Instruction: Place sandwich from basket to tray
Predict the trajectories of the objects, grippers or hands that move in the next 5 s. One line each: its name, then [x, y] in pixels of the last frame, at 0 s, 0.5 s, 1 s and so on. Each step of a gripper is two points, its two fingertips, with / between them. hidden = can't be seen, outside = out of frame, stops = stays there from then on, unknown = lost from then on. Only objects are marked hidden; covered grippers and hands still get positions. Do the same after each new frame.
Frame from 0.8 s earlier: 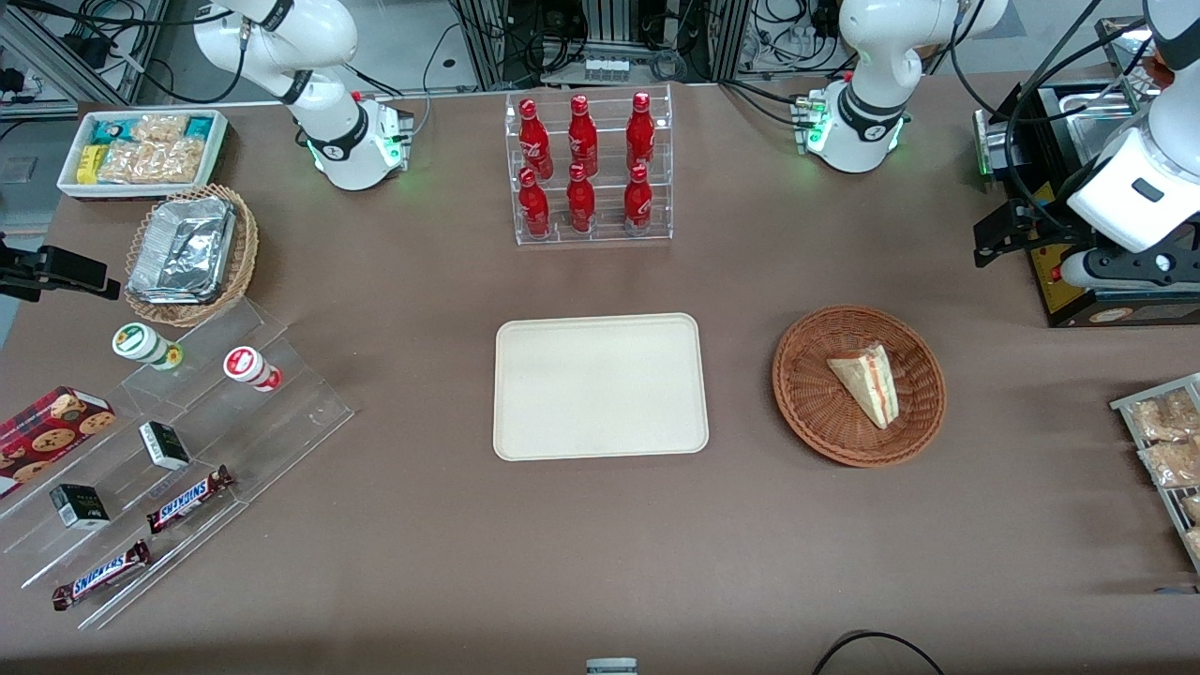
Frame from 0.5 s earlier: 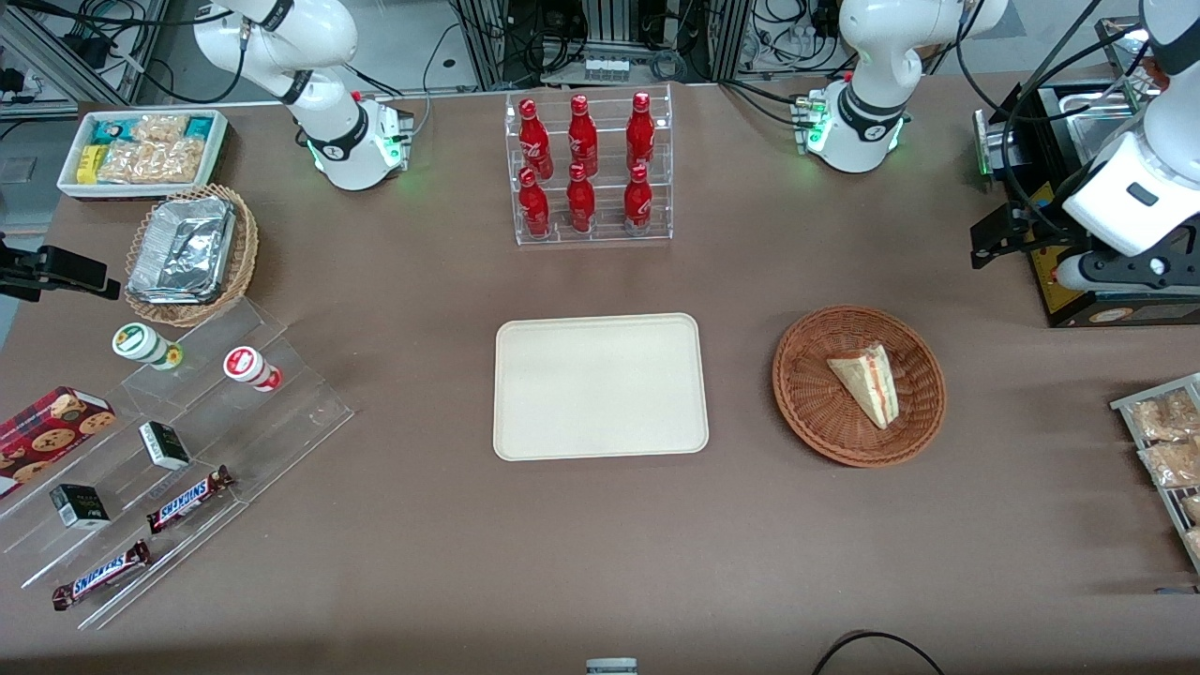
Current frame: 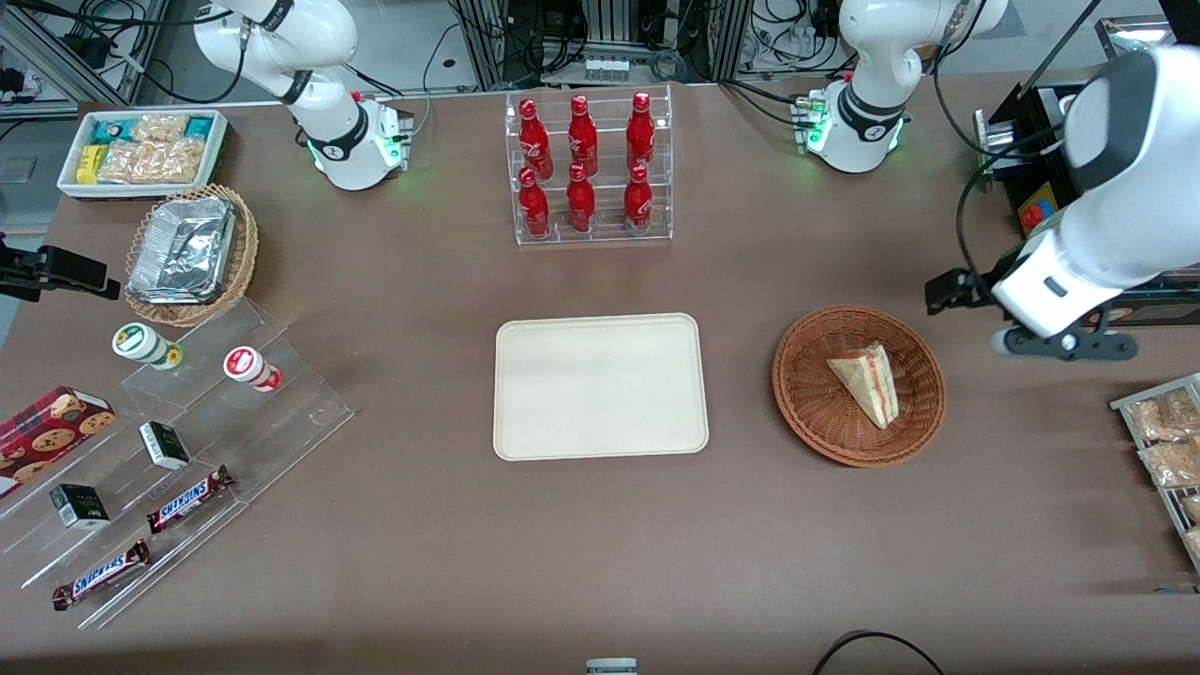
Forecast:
triangular sandwich: [866, 383] [866, 383] [866, 383] [866, 383] [866, 383] [866, 383] [869, 385] [859, 387] [793, 388] [693, 392] [631, 383]
gripper: [933, 307]/[1003, 311] [890, 341]/[950, 344] [878, 350]/[932, 339] [881, 369]/[916, 338] [861, 374]/[894, 341] [852, 375]/[886, 344] [855, 372]/[872, 357] [867, 370]/[874, 364] [789, 365]/[797, 361] [691, 366]/[700, 364] [623, 358]/[631, 356]

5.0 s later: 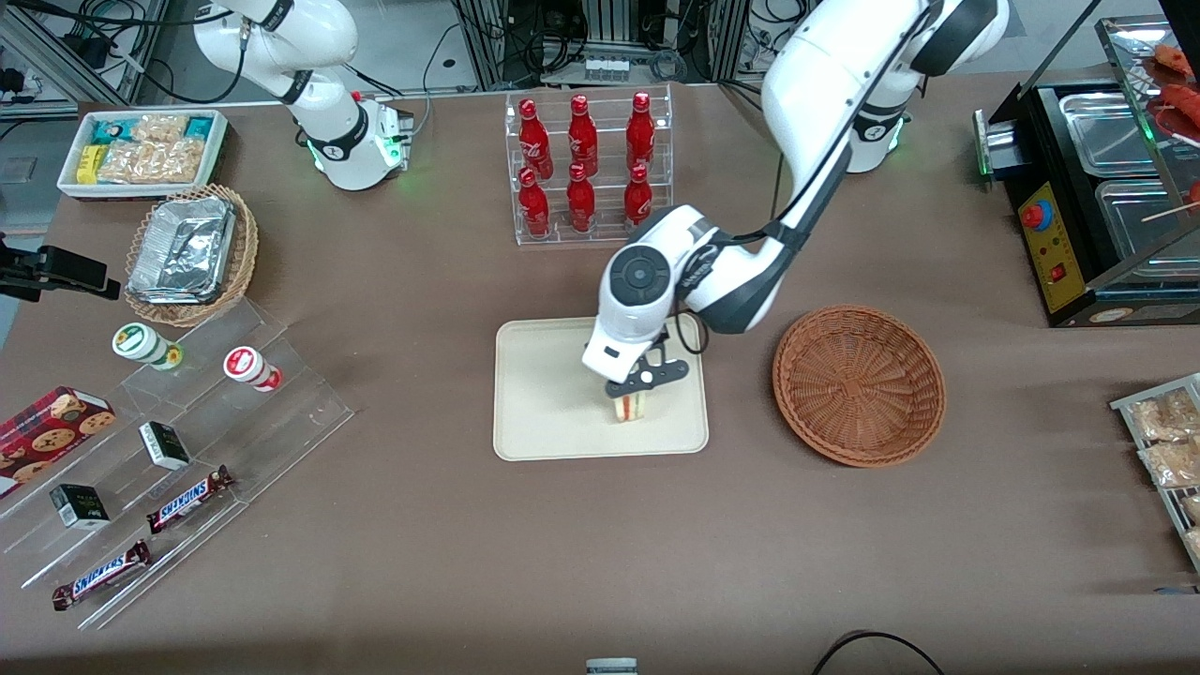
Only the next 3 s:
gripper: [620, 357]/[628, 355] [603, 361]/[611, 358] [598, 364]/[610, 360] [577, 372]/[622, 356] [591, 366]/[646, 349] [671, 374]/[728, 354] [781, 376]/[844, 362]

